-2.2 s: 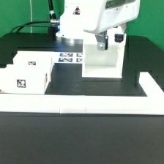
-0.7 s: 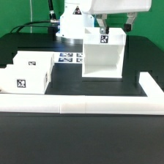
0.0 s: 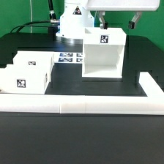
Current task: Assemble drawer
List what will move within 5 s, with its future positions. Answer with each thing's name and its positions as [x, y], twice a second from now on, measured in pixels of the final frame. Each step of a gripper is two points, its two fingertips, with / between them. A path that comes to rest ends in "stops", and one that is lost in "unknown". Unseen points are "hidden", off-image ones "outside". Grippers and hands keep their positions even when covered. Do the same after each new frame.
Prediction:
white drawer housing: [104, 53] [104, 53] [104, 53] [104, 53] [104, 54] [104, 55] [106, 62] [108, 68] [110, 69] [112, 67] [115, 67]
gripper: [106, 29]/[129, 28] [107, 30]/[130, 30] [112, 35]/[135, 34] [115, 38]/[128, 37] [121, 38]/[122, 38] [121, 38]/[122, 38] [125, 45]/[126, 45] [129, 52]/[130, 52] [131, 52]/[133, 51] [137, 52]/[138, 52] [136, 51]/[138, 51]

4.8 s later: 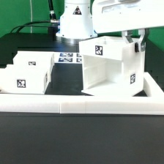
white drawer housing: [112, 67] [118, 67] [127, 69] [130, 71] [131, 72] stops
gripper: [134, 52]/[136, 52] [133, 51]/[135, 51] [138, 54]/[139, 54] [144, 60]/[145, 60] [144, 62]/[145, 62] [141, 59]/[152, 63] [137, 48]/[156, 51] [131, 41]/[155, 41] [111, 37]/[142, 36] [101, 40]/[133, 36] [56, 45]/[85, 44]

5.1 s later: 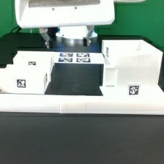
white drawer with knob: [25, 79] [25, 79] [25, 79] [25, 79] [25, 79] [26, 79] [28, 79] [32, 77] [45, 73] [49, 73] [57, 76]
gripper: [53, 46]/[83, 45] [51, 48]/[80, 46] [34, 63]/[61, 62] [34, 76]/[60, 76] [35, 79]/[61, 79] [40, 80]/[57, 79] [47, 79]/[50, 79] [48, 79]/[51, 79] [61, 69]/[64, 69] [59, 71]/[62, 70] [59, 72]/[61, 71]

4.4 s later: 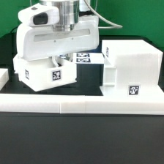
white drawer with knob: [47, 73] [55, 75] [63, 78] [68, 80] [73, 83] [83, 85] [85, 86] [86, 87] [87, 87] stops
gripper: [59, 70]/[62, 70] [60, 71]/[62, 71] [60, 75]/[61, 74] [59, 76]/[59, 75] [63, 79]/[63, 78] [67, 82]/[68, 80] [70, 83]/[70, 81] [70, 83]/[70, 82] [73, 84]/[73, 83] [74, 85]/[74, 84] [77, 85]/[77, 84]

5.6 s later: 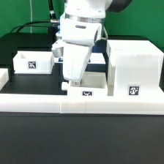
white drawer with knob: [87, 88] [85, 88] [83, 88] [83, 88] [83, 88] [83, 88] [83, 88] [85, 87] [89, 86] [94, 85] [94, 86]
gripper: [76, 85]/[77, 84] [76, 83]/[77, 82] [76, 84]/[77, 81] [76, 88]/[80, 78] [74, 90]/[78, 79] [75, 85]/[76, 83] [76, 84]/[76, 83] [80, 79]/[80, 79] [80, 81]/[81, 80] [85, 82]/[85, 81] [84, 82]/[84, 81]

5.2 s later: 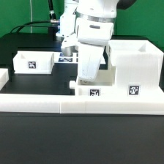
white drawer with knob: [94, 86] [95, 86] [97, 86] [99, 86] [99, 86] [97, 87] [97, 87] [97, 87] [97, 87] [98, 87] [99, 87]
gripper: [85, 82]/[85, 81] [85, 82]/[85, 82] [86, 82]/[86, 82] [87, 83]/[87, 82] [86, 85]/[86, 81] [89, 80]/[90, 70] [72, 71]/[73, 60] [59, 78]/[59, 66] [49, 83]/[50, 70] [63, 88]/[59, 74] [71, 88]/[68, 74]

